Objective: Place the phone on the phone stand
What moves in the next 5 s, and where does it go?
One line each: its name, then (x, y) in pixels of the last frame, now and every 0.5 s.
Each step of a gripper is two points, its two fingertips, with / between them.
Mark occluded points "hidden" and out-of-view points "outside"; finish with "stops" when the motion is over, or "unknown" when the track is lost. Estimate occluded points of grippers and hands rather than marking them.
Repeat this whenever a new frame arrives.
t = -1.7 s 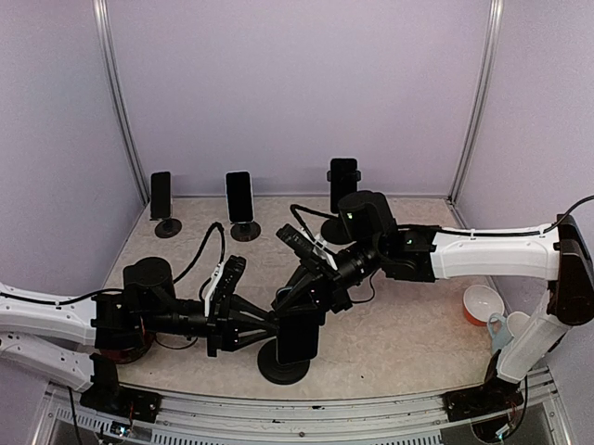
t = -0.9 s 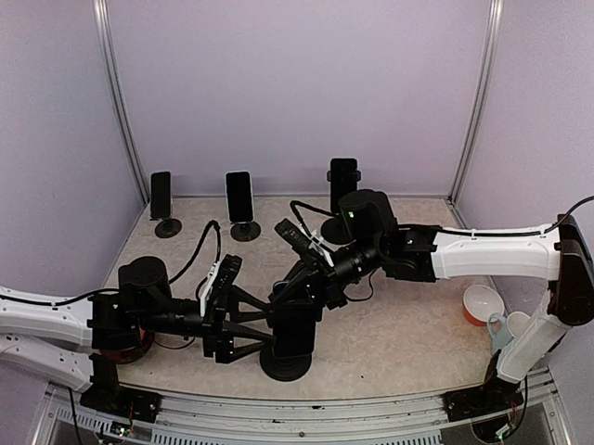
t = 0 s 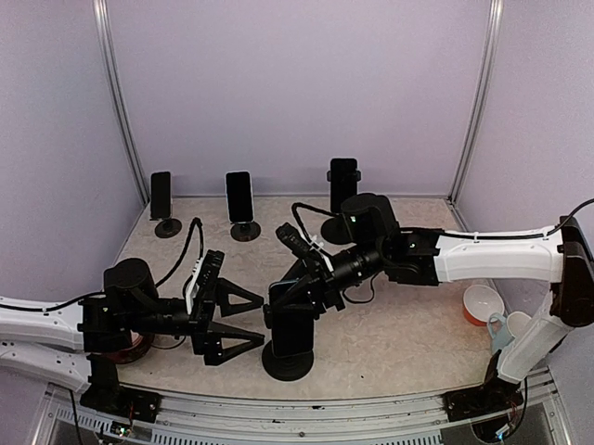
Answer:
robot's left gripper: (263, 301)/(263, 339) (255, 299)/(258, 334) (258, 301)/(264, 333) (266, 297)/(274, 323) (270, 302)/(276, 320) (275, 312)/(277, 321) stops
robot's right gripper: (275, 306)/(273, 296) (277, 313)/(275, 289) (301, 291)/(299, 263) (306, 317)/(313, 293) (296, 322)/(301, 312) (300, 322)/(303, 312) (302, 319)/(305, 312) (300, 319)/(304, 310) (296, 316)/(299, 308) (294, 314)/(300, 305) (282, 310)/(306, 282)

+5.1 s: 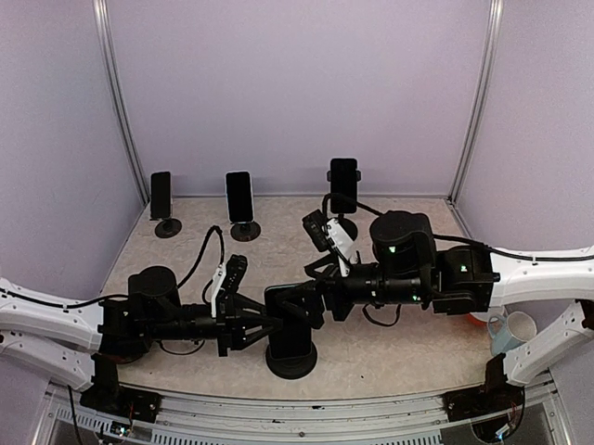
black smartphone: (289, 322) (284, 318) (286, 321) (287, 322) (287, 322) (297, 319) (352, 278) (397, 238) (412, 220) (426, 202) (432, 181)
black clamp phone stand with round base: (291, 343) (290, 341) (290, 343) (290, 343) (290, 343) (300, 341) (349, 305) (389, 265) (403, 247) (417, 229) (425, 206)
robot's left gripper: (279, 315)/(281, 323) (269, 307)/(273, 316) (261, 303)/(267, 318) (251, 301)/(258, 316) (250, 300)/(257, 315) (250, 300)/(257, 314) (244, 297)/(256, 317) (241, 290)/(257, 315) (239, 290)/(256, 314) (237, 289)/(254, 313) (235, 287)/(252, 311)
robot's right gripper: (277, 300)/(306, 272) (251, 295)/(293, 268) (246, 284)/(296, 263) (251, 291)/(305, 276) (260, 288)/(298, 279) (263, 286)/(300, 275) (332, 236)/(367, 230) (390, 191)/(421, 191) (407, 189)/(434, 189) (420, 172)/(444, 173) (421, 147)/(444, 148)

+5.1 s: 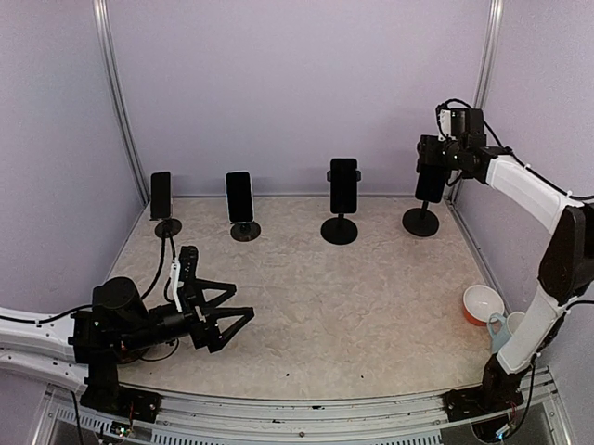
robot's left gripper: (235, 287)/(252, 311) (234, 286)/(250, 309) (236, 289)/(254, 312) (236, 289)/(253, 312) (235, 287)/(252, 310) (232, 278)/(251, 299) (208, 255)/(235, 267) (181, 243)/(211, 246) (164, 240)/(195, 235) (130, 234)/(162, 228) (122, 239)/(154, 236)
robot's right gripper: (421, 147)/(444, 148) (423, 152)/(445, 154) (426, 154)/(448, 156) (425, 160)/(446, 161) (422, 145)/(452, 147) (423, 113)/(455, 118) (392, 175)/(429, 172) (401, 228)/(438, 222) (404, 258)/(442, 249) (452, 238)/(486, 242) (452, 236)/(486, 235)

